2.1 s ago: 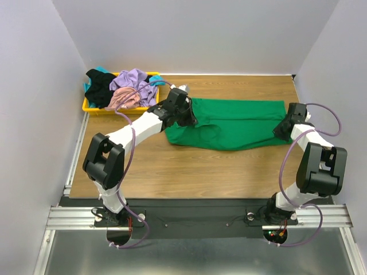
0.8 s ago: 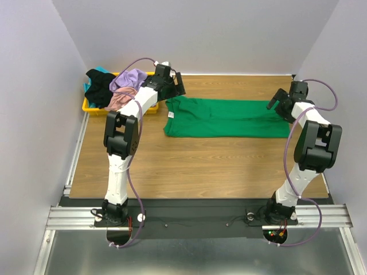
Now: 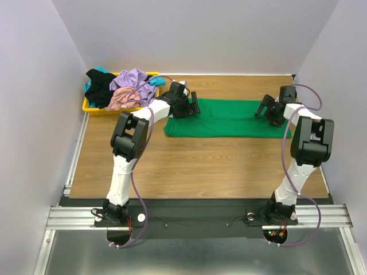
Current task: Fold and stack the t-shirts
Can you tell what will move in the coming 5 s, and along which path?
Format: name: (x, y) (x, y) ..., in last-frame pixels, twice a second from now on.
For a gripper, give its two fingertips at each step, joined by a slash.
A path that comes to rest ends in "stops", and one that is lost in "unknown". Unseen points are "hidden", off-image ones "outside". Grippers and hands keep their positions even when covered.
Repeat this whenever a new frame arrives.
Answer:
green t-shirt: (227, 118) (223, 127) (217, 144) (215, 147) (215, 147) (215, 145) (214, 137) (213, 131) stops
robot's left gripper: (185, 115)/(200, 112) (196, 100)/(210, 96) (205, 96)/(216, 89) (208, 92)/(216, 83) (208, 90)/(217, 82) (172, 87)/(186, 82) (164, 152)/(181, 146) (168, 156)/(185, 151) (181, 172)/(197, 170) (187, 176)/(195, 175) (191, 176)/(192, 176)
robot's right gripper: (254, 115)/(269, 124) (236, 137)/(251, 146) (199, 183)/(215, 185) (185, 192)/(202, 186) (190, 165)/(209, 162) (200, 149)/(219, 149) (201, 137)/(218, 139) (197, 125)/(214, 129) (219, 147)/(237, 152) (228, 166)/(245, 173) (233, 174)/(241, 178)

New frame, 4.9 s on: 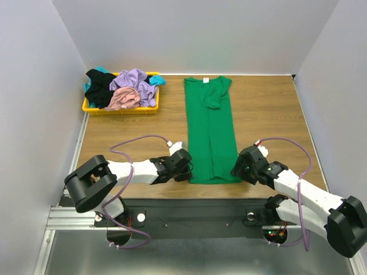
green t-shirt: (212, 131) (210, 134) (210, 135) (209, 123) (208, 118) (208, 116) (208, 115) (208, 115) (208, 115) (208, 115) (208, 118)
robot's left gripper: (191, 176)/(192, 176) (190, 180)/(190, 180) (192, 175)/(193, 175) (191, 149)/(192, 149) (191, 127)/(192, 126) (190, 119)/(191, 118) (180, 119)/(196, 114) (178, 140)/(195, 136) (183, 147)/(192, 144) (190, 144)/(190, 144) (191, 144)/(191, 144)
robot's right gripper: (231, 173)/(243, 178) (235, 181)/(235, 181) (235, 174)/(235, 174) (231, 146)/(231, 146) (229, 122)/(229, 122) (227, 116)/(227, 116) (218, 109)/(232, 114) (225, 132)/(242, 140) (231, 145)/(242, 150) (233, 145)/(239, 148) (234, 146)/(234, 146)

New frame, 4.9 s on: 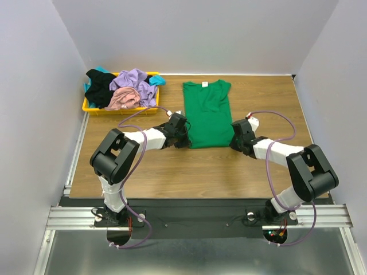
green t-shirt: (208, 115) (209, 129) (212, 135) (214, 130) (214, 126) (211, 123) (210, 122) (210, 125) (209, 141) (208, 151) (208, 153)
robot's left gripper: (191, 144)/(191, 144) (194, 162)/(194, 162) (201, 162)/(201, 162) (196, 132)/(196, 132) (192, 120)/(192, 120) (186, 111)/(190, 110) (180, 104)/(196, 99) (190, 123)/(206, 120) (187, 145)/(202, 144) (183, 155)/(200, 154) (164, 155)/(183, 152)
robot's right gripper: (234, 144)/(234, 144) (240, 154)/(240, 154) (243, 153)/(243, 153) (249, 127)/(249, 127) (241, 106)/(241, 106) (235, 99)/(235, 99) (221, 98)/(237, 101) (214, 121)/(228, 126) (211, 143)/(225, 148) (212, 153)/(227, 157) (224, 155)/(239, 159)

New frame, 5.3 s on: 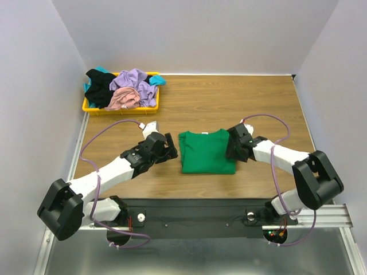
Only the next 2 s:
green t-shirt: (208, 152) (198, 128) (210, 95) (212, 91) (212, 91)
robot's left gripper: (158, 155)/(176, 151) (153, 155)/(171, 150) (152, 150)/(170, 144) (152, 147)/(170, 141) (145, 135)/(163, 127)
robot's right gripper: (227, 155)/(237, 158) (219, 126)/(219, 126) (231, 94)/(231, 94) (232, 92)/(233, 92) (234, 81)/(251, 88)

